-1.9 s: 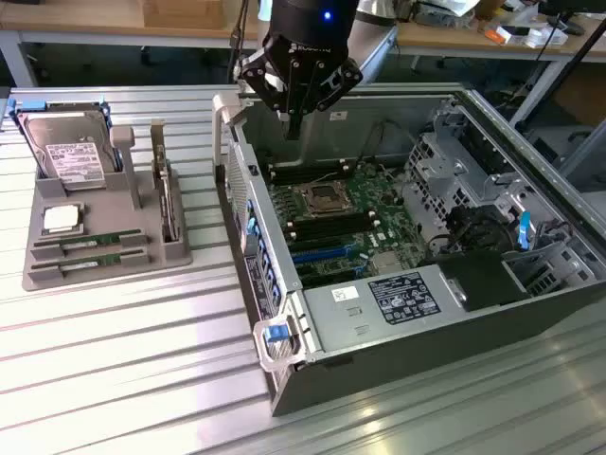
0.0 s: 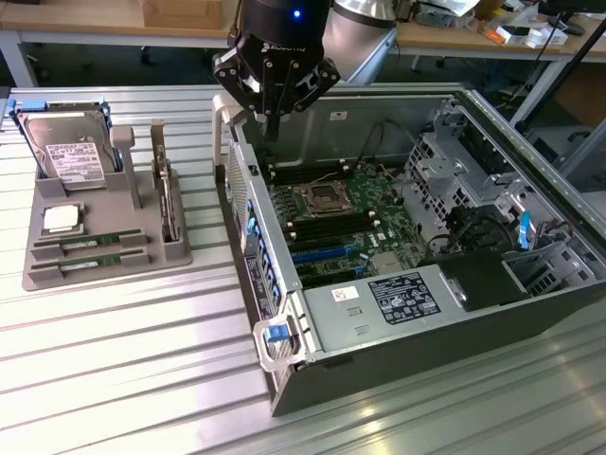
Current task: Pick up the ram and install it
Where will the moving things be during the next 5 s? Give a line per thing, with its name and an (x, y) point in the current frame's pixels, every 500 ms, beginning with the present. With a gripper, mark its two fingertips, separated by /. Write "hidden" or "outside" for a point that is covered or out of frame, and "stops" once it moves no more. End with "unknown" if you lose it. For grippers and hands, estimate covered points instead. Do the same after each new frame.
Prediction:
gripper: (270, 136)/(270, 136) (263, 137)/(262, 137) (256, 137)/(255, 137) (249, 138)/(249, 138) (242, 138)/(241, 138) (236, 138)/(235, 138) (229, 139)/(229, 139) (222, 139)/(221, 139) (215, 140)/(214, 140) (209, 140)/(208, 140) (203, 141)/(202, 141)

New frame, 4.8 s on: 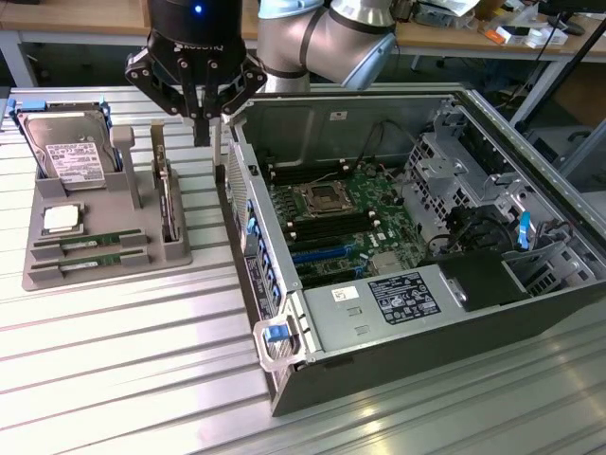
gripper: (206, 140)/(205, 140) (199, 141)/(199, 141) (191, 142)/(190, 142) (184, 142)/(183, 142) (178, 143)/(178, 143) (170, 143)/(170, 143) (164, 144)/(163, 144) (157, 144)/(157, 144) (150, 145)/(149, 145) (144, 145)/(144, 145) (137, 146)/(136, 146)

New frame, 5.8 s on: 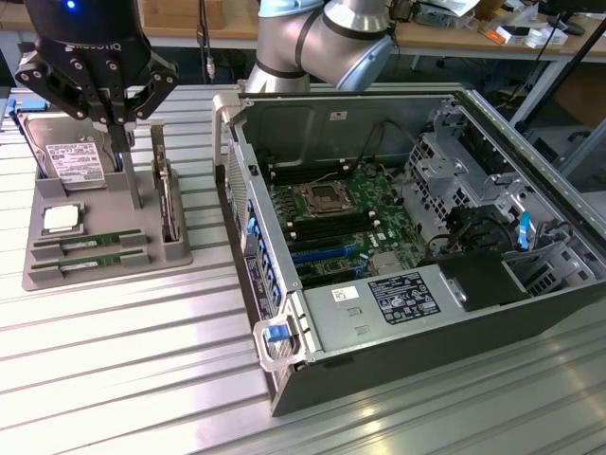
gripper: (126, 146)/(126, 146) (118, 147)/(117, 147) (106, 148)/(105, 148) stops

